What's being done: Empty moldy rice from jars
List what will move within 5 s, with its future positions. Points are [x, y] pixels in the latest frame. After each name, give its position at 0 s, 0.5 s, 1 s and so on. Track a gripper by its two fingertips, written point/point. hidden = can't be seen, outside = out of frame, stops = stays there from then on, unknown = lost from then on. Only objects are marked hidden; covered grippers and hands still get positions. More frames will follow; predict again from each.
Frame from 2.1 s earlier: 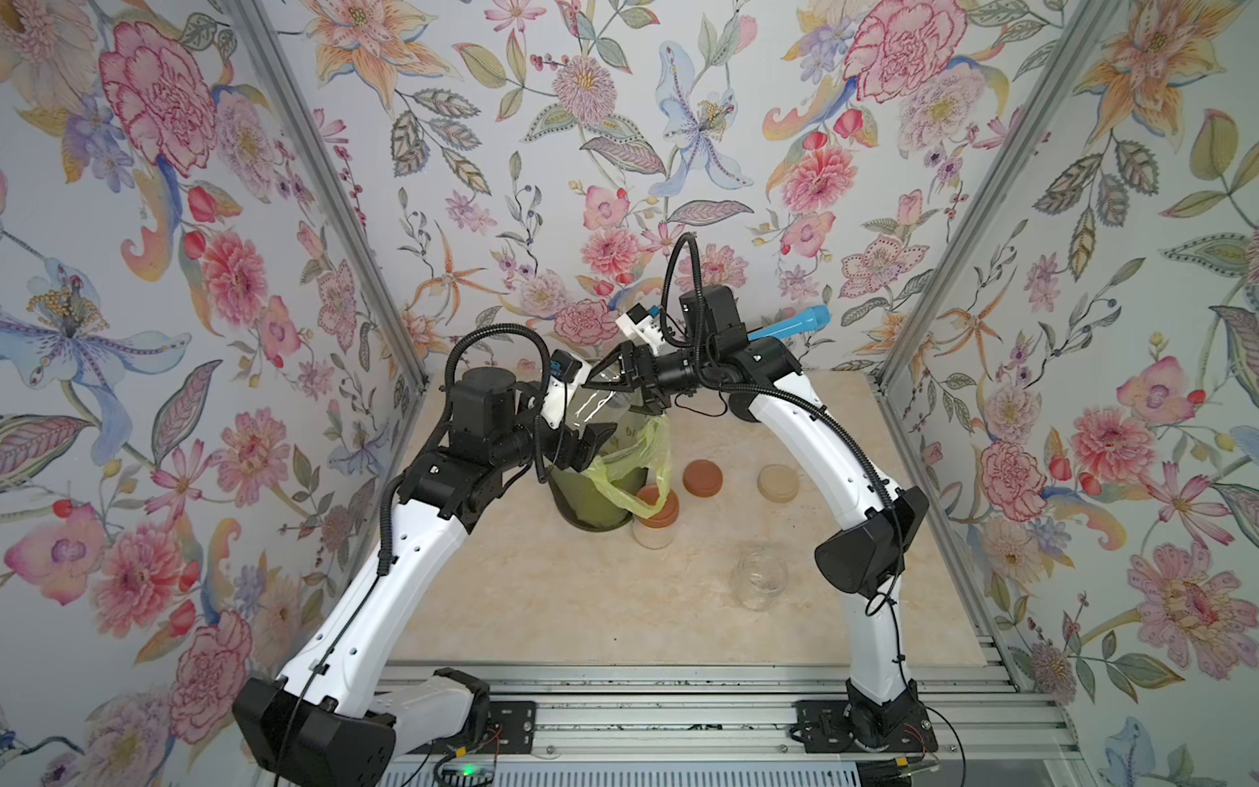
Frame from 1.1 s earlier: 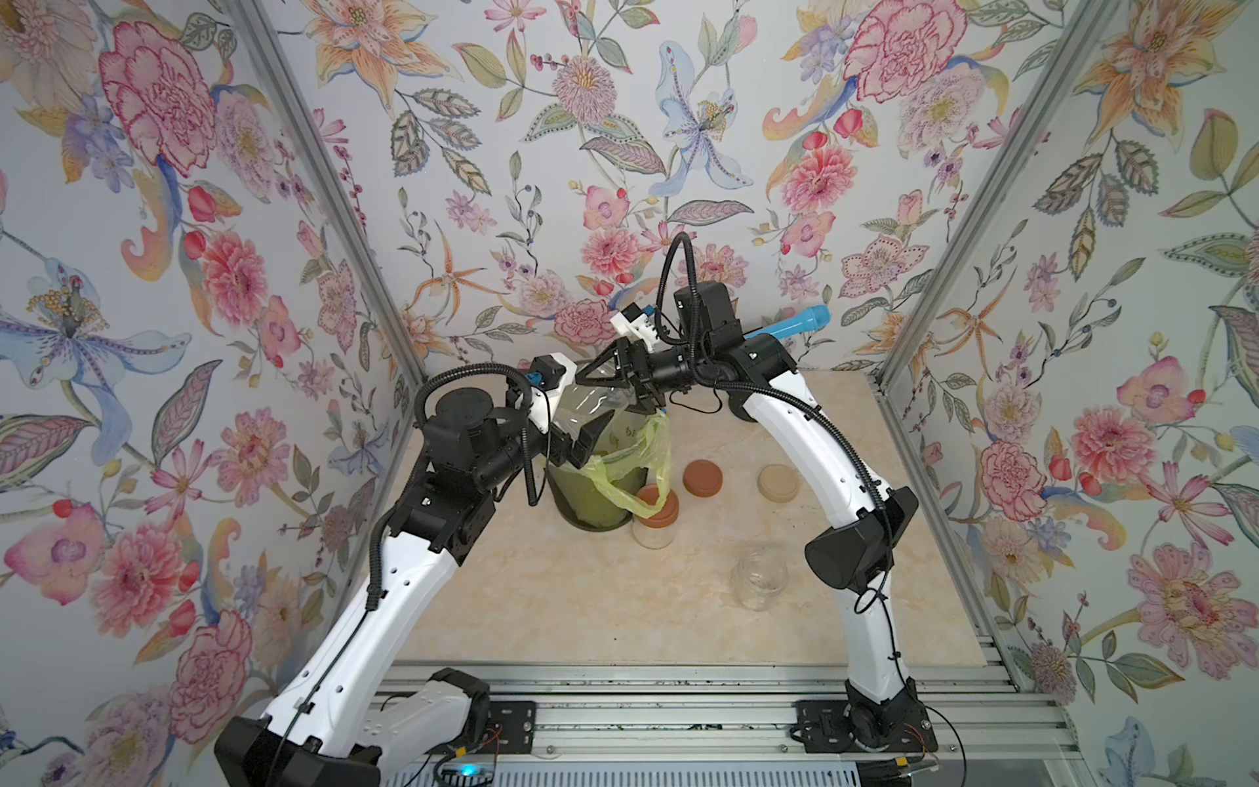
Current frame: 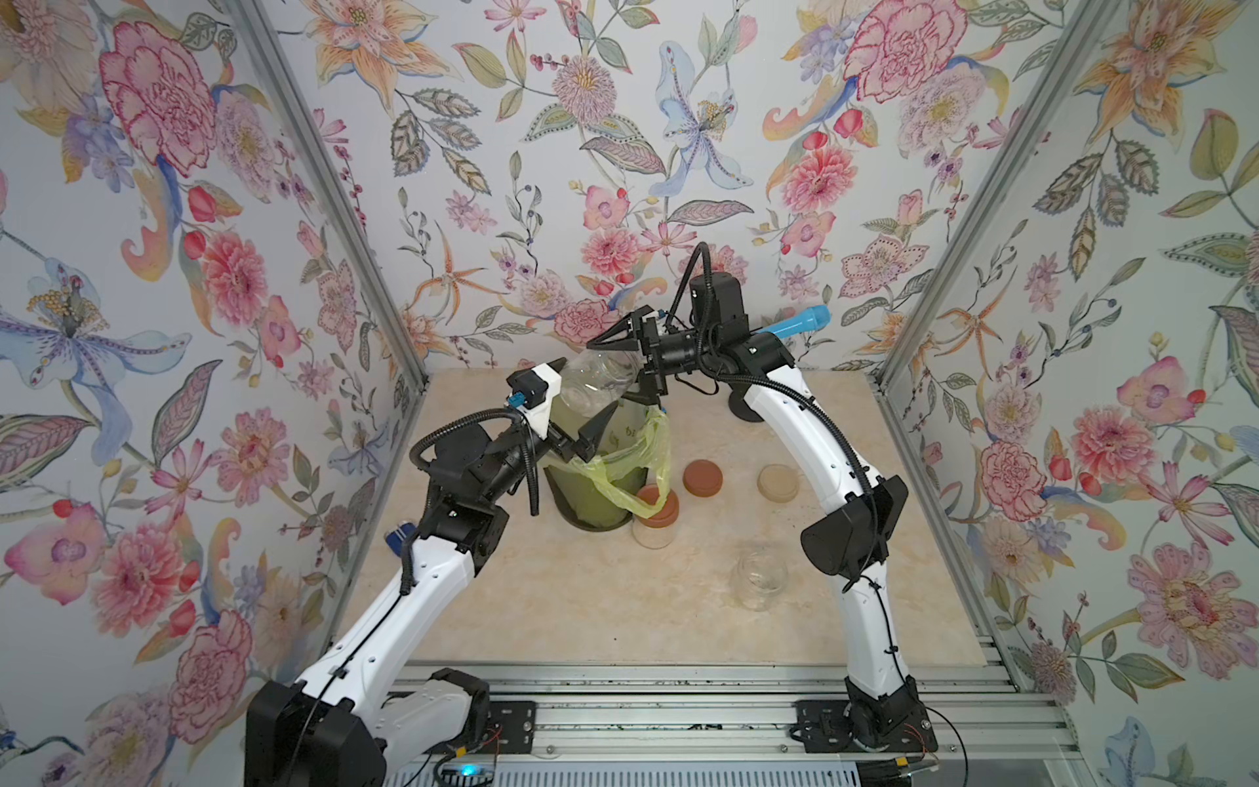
clear glass jar: [594, 384] [592, 380] [605, 372] [598, 375] [594, 386] [590, 390] [588, 392] [587, 394] [579, 398] [565, 403] [563, 404]
robot's left gripper: [568, 363]/[617, 404] [567, 357]/[615, 393] [575, 360]/[604, 380] [571, 362]/[616, 395] [576, 365]/[622, 395] [572, 364]/[621, 391] [570, 369]/[620, 397] [569, 371]/[619, 398] [562, 376]/[612, 399] [548, 381]/[598, 398] [547, 380]/[593, 395]
robot's right gripper: [588, 346]/[601, 388] [586, 343]/[598, 388] [587, 337]/[597, 382] [585, 337]/[595, 380] [583, 342]/[598, 378] [578, 345]/[595, 378] [578, 352]/[596, 384] [579, 352]/[597, 383] [569, 356]/[589, 384] [548, 361]/[570, 386] [548, 359]/[569, 384]

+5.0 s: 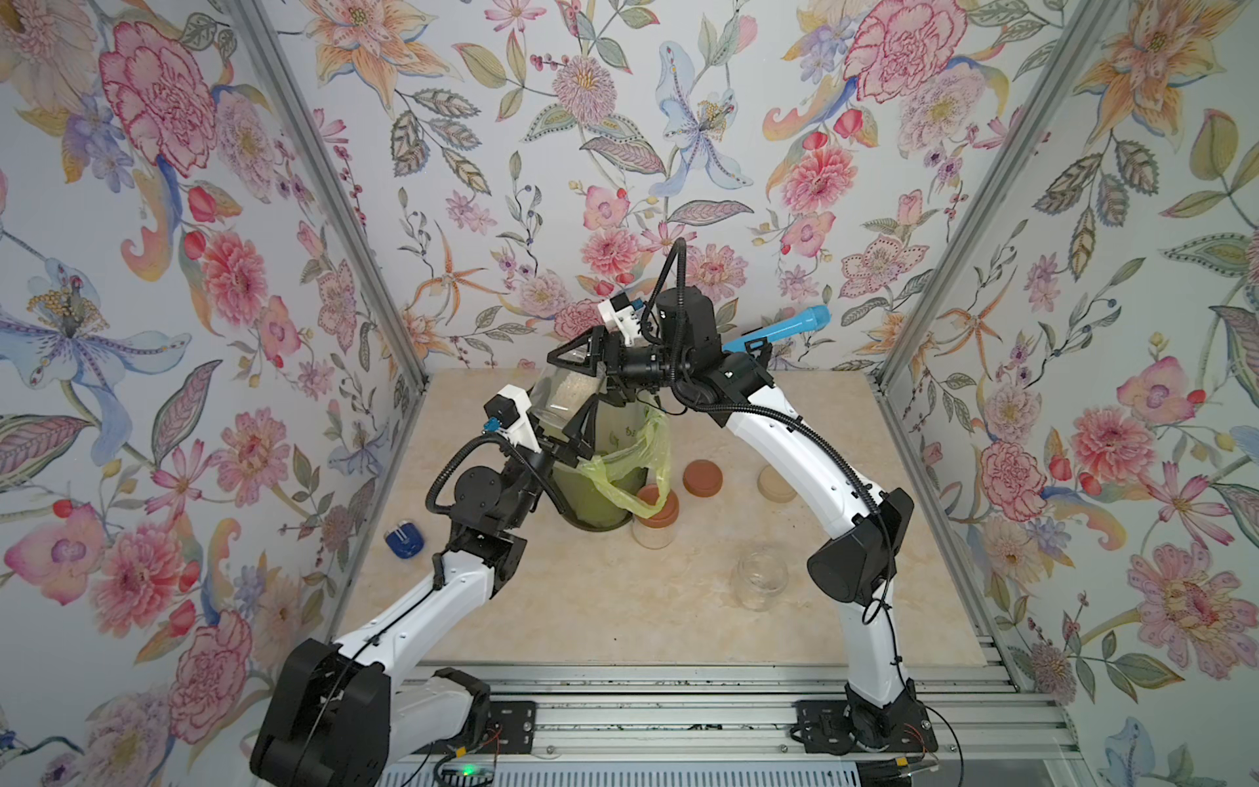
clear glass jar: [563, 403] [565, 407] [569, 397] [570, 381] [570, 380] [580, 386] [590, 397] [594, 405] [586, 395] [569, 392] [559, 390]
robot's left gripper: [547, 380]/[593, 395] [546, 388]/[593, 401] [544, 395]/[592, 409] [544, 377]/[594, 393] [542, 375]/[591, 392] [551, 377]/[599, 391] [558, 403]/[607, 400] [573, 423]/[615, 408] [568, 405]/[604, 380] [535, 400]/[579, 387] [535, 390]/[579, 389]
robot's right gripper: [548, 359]/[569, 384] [553, 370]/[577, 398] [591, 350]/[615, 373] [603, 373]/[636, 381] [609, 378]/[645, 377] [620, 373]/[657, 371] [632, 377]/[667, 377] [633, 369]/[666, 371] [630, 368]/[663, 371] [618, 357]/[647, 372] [586, 358]/[612, 391]

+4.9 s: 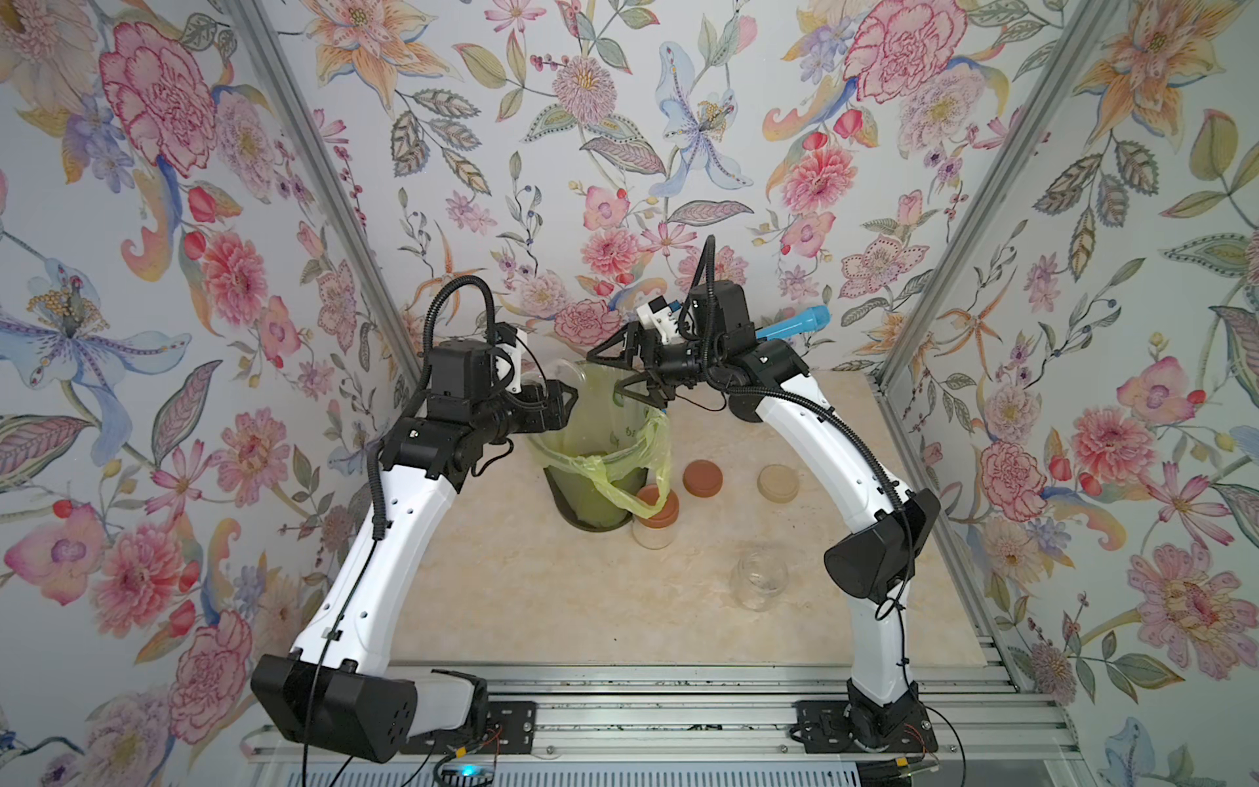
robot's left gripper: [532, 396]/[577, 393] [542, 375]/[588, 386] [555, 368]/[601, 385] [554, 373]/[600, 392] [558, 376]/[604, 392] [557, 382]/[603, 391] [557, 385]/[602, 394] [550, 371]/[603, 387] [543, 373]/[599, 395] [545, 366]/[601, 387] [548, 367]/[598, 384]
robot's right gripper: [589, 356]/[615, 387] [580, 348]/[602, 391] [569, 354]/[592, 395] [556, 373]/[579, 408] [557, 372]/[583, 407] [561, 350]/[587, 384] [559, 352]/[581, 384] stops

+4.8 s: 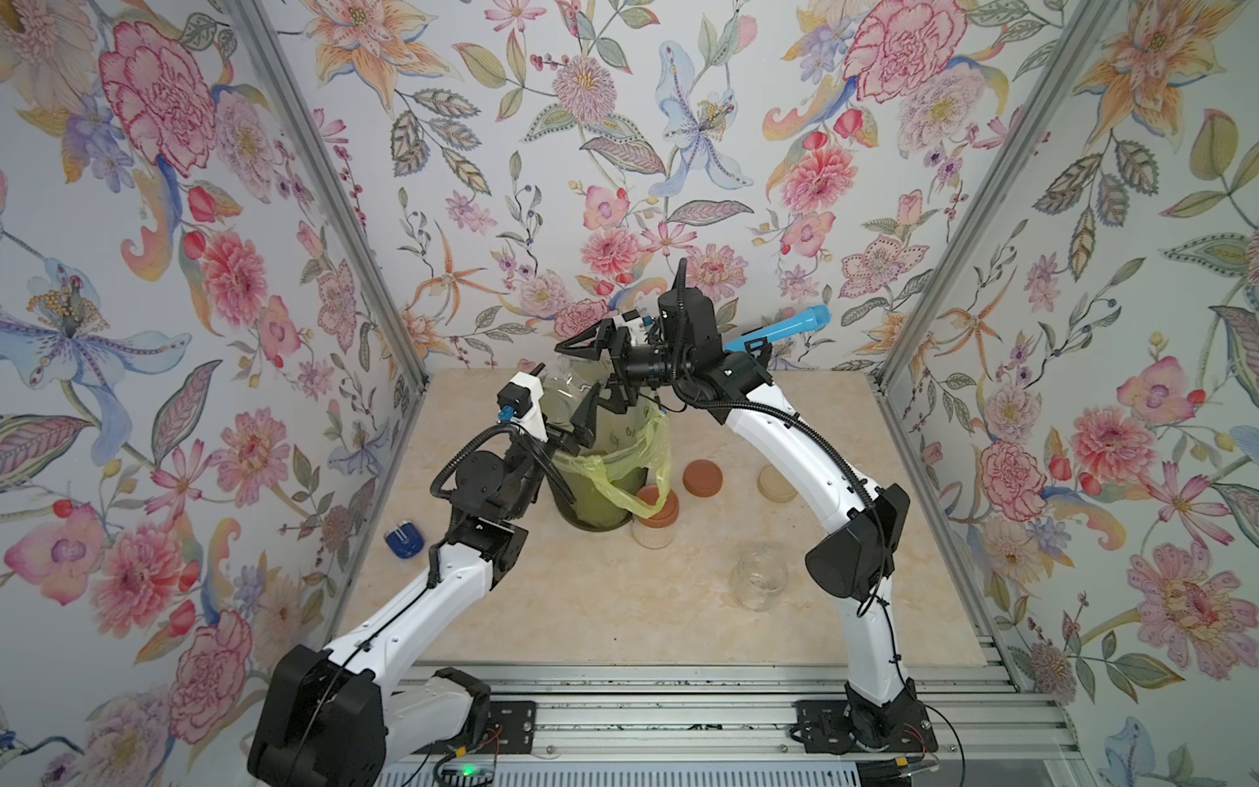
clear glass jar: [567, 392] [569, 382] [571, 372] [574, 356] [581, 348] [592, 380] [597, 402] [603, 395] [610, 384] hidden [594, 395]
robot's left gripper: [548, 367]/[598, 385] [551, 360]/[602, 376] [558, 361]/[608, 379] [542, 326]/[597, 343] [555, 333]/[607, 348] [570, 368]/[619, 370] [567, 421]/[614, 420] [567, 416]/[616, 424] [589, 371]/[639, 396] [597, 358]/[645, 386] [558, 371]/[610, 380]
robot's right gripper: [555, 350]/[573, 391] [559, 343]/[579, 387] [579, 348]/[601, 384] [614, 359]/[641, 384] [618, 382]/[654, 385] [638, 402]/[676, 403] [646, 403]/[684, 406] [652, 401]/[688, 407] [664, 405]/[698, 415] stops

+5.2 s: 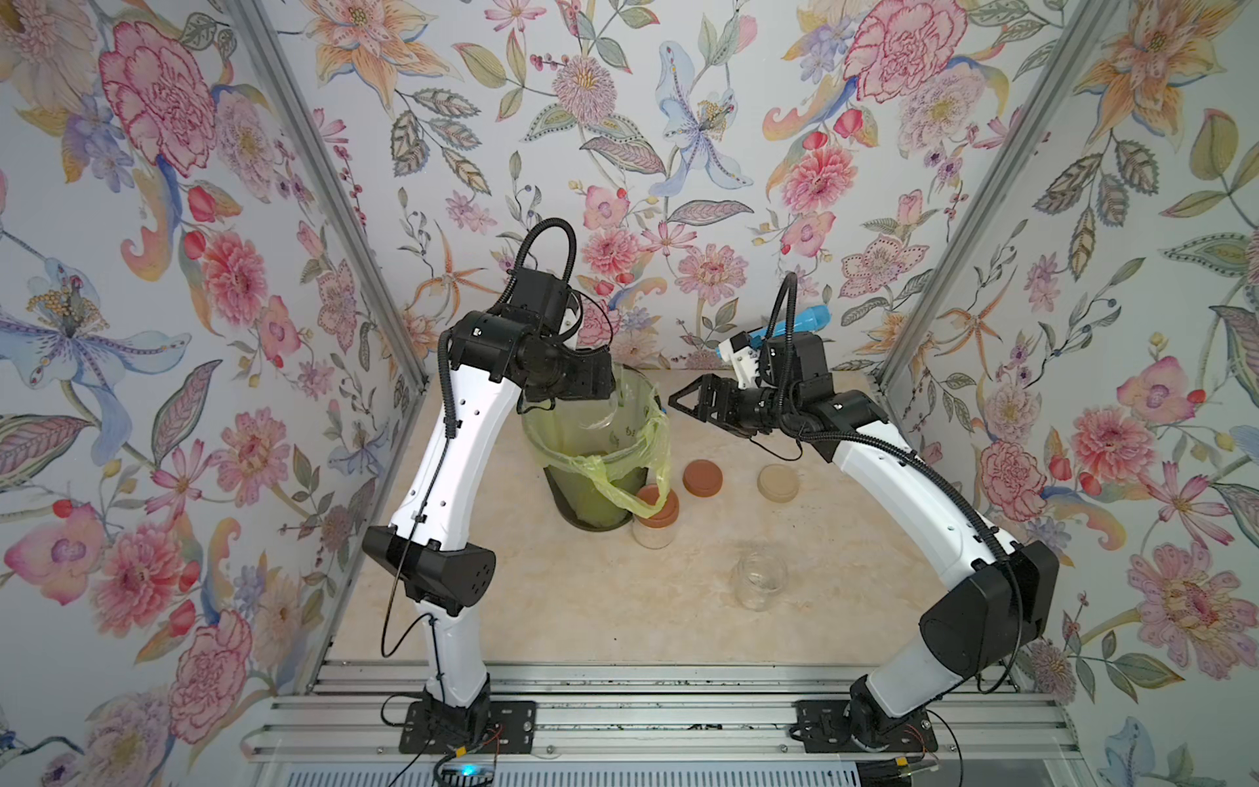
clear glass jar: [594, 395] [582, 374] [575, 370] hidden hidden [612, 392] [599, 396] [590, 394] [591, 388] [600, 386] [607, 387]
robot's left gripper: [564, 388]/[612, 386] [563, 375]/[587, 343] [556, 353]/[583, 326] [557, 393]/[608, 399] [543, 364]/[599, 376] [566, 372]/[621, 389] [567, 380]/[621, 403] [568, 383]/[622, 411] [569, 363]/[625, 392] [589, 366]/[642, 399] [595, 367]/[646, 400]
robot's right gripper: [670, 401]/[702, 415] [665, 400]/[697, 414] [665, 399]/[697, 413] [665, 399]/[697, 413] [665, 399]/[697, 413] [665, 397]/[696, 413] [655, 379]/[685, 398] [639, 361]/[664, 393] [619, 355]/[641, 397] [594, 351]/[615, 394] [593, 356]/[612, 395]

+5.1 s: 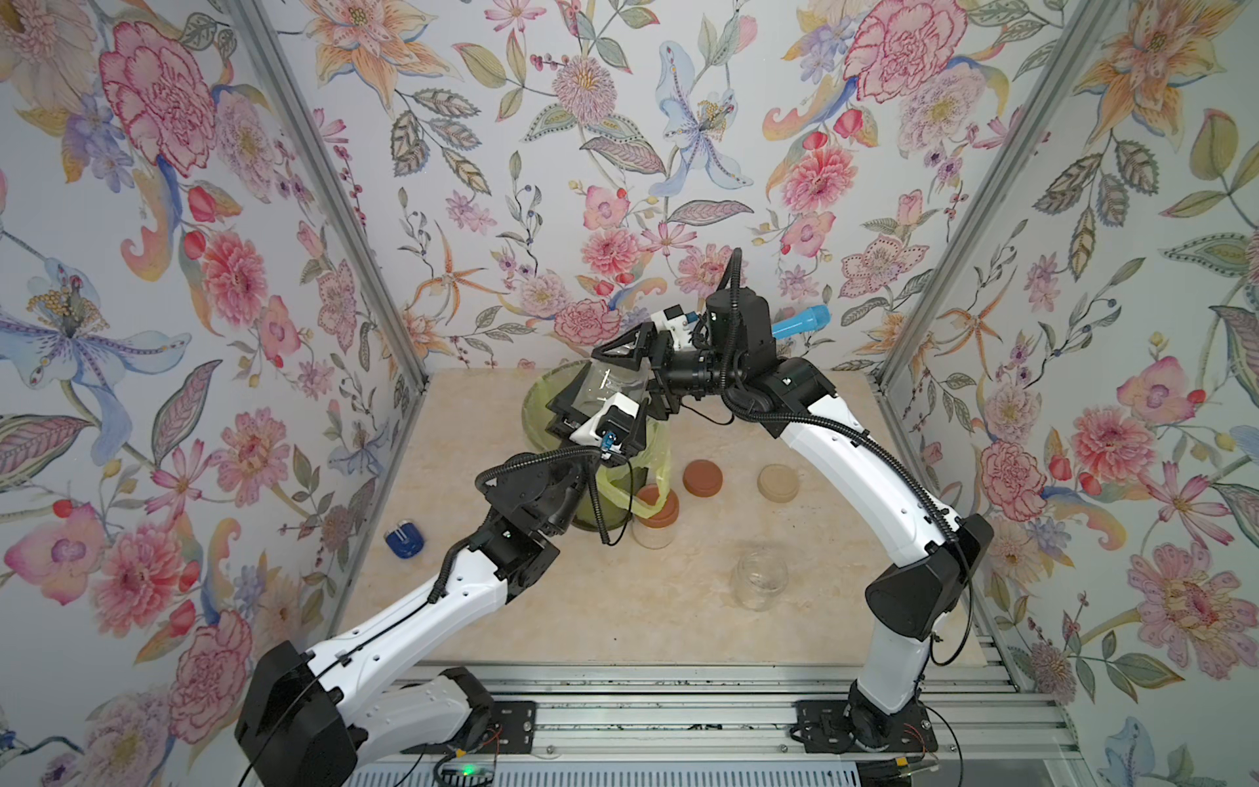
clear glass jar: [608, 388] [604, 388] [637, 372] [669, 406] [720, 442] [765, 480] [784, 515] [796, 533] [793, 544] [784, 547] [783, 547]
robot's left gripper: [594, 366]/[646, 400] [582, 363]/[645, 400] [557, 373]/[625, 411] [581, 399]/[639, 444] [597, 429]/[650, 472] [636, 478]/[682, 525] [668, 507]/[711, 559] stops
robot's right gripper: [593, 356]/[612, 394] [595, 352]/[615, 388] [627, 334]/[648, 365] [657, 381]/[691, 395] [708, 409]/[751, 414] [749, 443]/[798, 445] [770, 488]/[819, 494] [798, 512]/[846, 528] [816, 521]/[861, 545] stops

